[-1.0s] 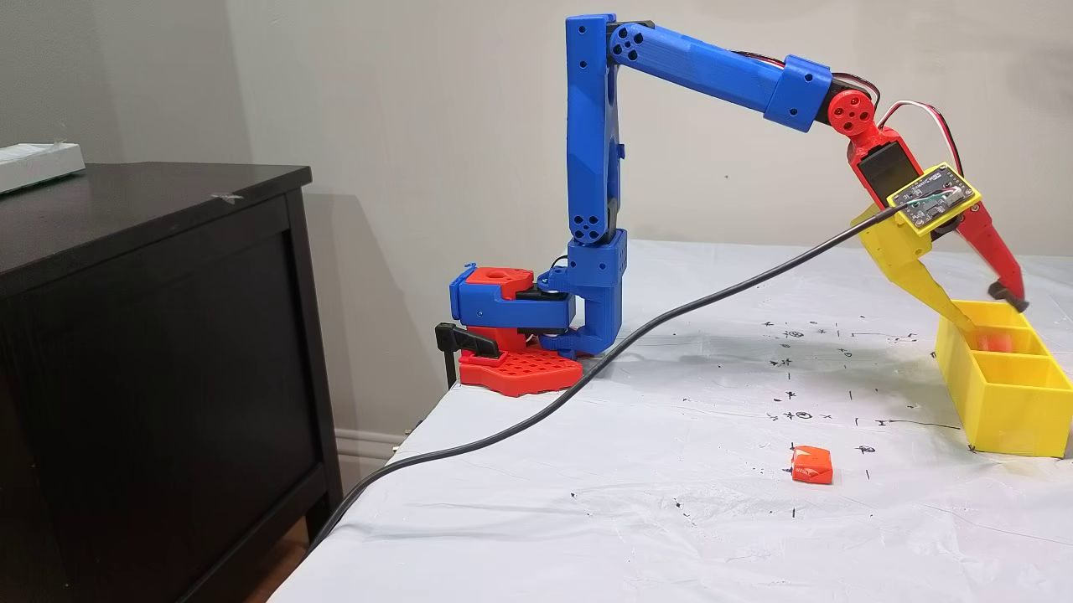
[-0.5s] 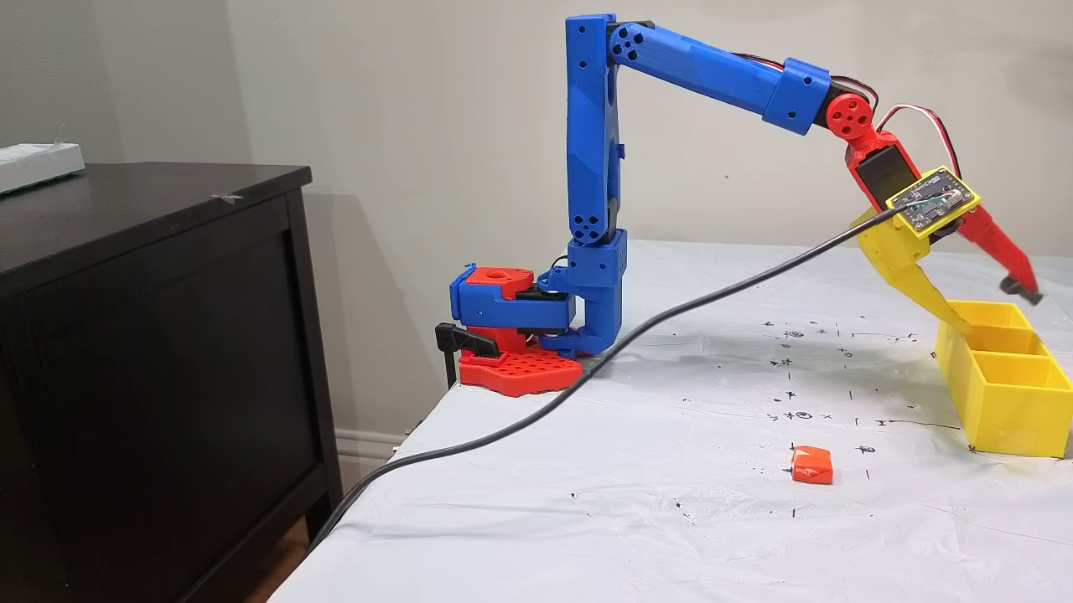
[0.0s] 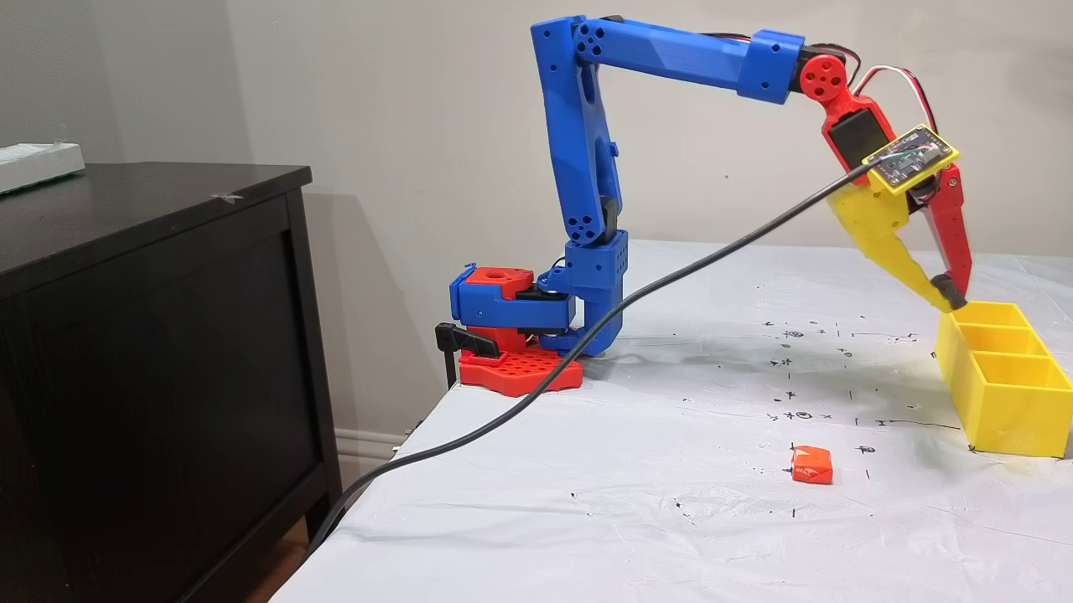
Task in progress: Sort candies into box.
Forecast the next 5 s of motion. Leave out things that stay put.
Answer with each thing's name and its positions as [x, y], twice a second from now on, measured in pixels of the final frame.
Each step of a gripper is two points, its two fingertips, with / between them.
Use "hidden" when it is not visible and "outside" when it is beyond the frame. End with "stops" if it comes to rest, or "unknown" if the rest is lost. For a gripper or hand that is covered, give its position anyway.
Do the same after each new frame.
red wrapped candy: [811, 464] [811, 464] [811, 464] [811, 464] [811, 464] [814, 463] [850, 440] [974, 320] [1012, 310] [1021, 329] [1018, 342]
yellow and red gripper: [949, 313]/[961, 307] [842, 380]/[855, 377] [783, 420]/[847, 422] [776, 456]/[872, 454] [783, 474]/[882, 474] [789, 474]/[851, 476] [828, 453]/[874, 452] [952, 335]/[1003, 325] [996, 328]/[1041, 313] [1005, 347]/[1052, 331] [999, 363]/[1055, 343]

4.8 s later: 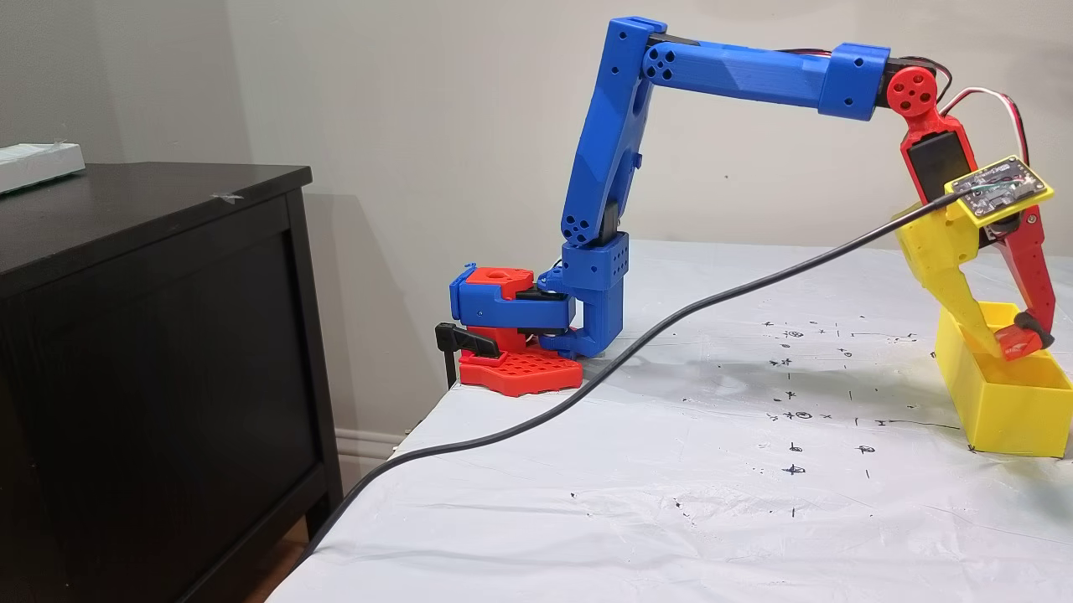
yellow and red gripper: [1001, 360]/[1048, 345] [995, 366]/[1065, 339] [977, 345]/[1039, 319] [952, 306]/[985, 290] [910, 284]/[920, 276] [801, 328]/[809, 322] [789, 318]/[796, 313] [787, 329]/[794, 324] stops

